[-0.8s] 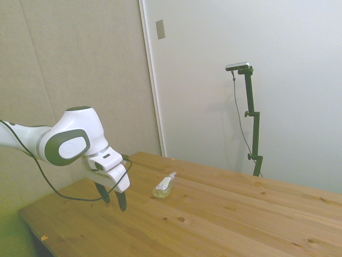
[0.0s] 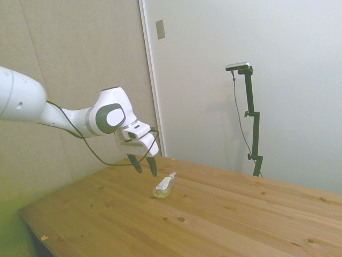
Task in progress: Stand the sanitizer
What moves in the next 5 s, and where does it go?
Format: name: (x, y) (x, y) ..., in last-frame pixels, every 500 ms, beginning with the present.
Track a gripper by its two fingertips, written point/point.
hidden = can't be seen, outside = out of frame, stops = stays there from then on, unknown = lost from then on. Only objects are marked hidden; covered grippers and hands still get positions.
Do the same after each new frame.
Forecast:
clear sanitizer pump bottle: (164, 186) (164, 186) (164, 186) (164, 186) (164, 186) (165, 186) (165, 187) (164, 183) (166, 176) (167, 175) (170, 172)
gripper: (154, 174)/(141, 171) (170, 163)/(158, 162) (179, 166)/(166, 165) (179, 173)/(167, 171) (181, 176)/(168, 174) (182, 177)/(172, 175) (180, 177)/(176, 176) (179, 173)/(178, 173) (177, 160)/(176, 159) (176, 156)/(175, 156) (174, 153)/(173, 152)

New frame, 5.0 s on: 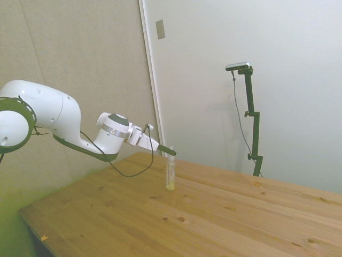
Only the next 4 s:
gripper: (174, 153)/(173, 152) (169, 153)/(169, 152) (167, 155)/(167, 155) (169, 155)/(168, 152) (170, 158)/(168, 153) (172, 158)/(168, 152) (169, 158)/(165, 153) (155, 161)/(148, 156) (138, 173)/(128, 168)

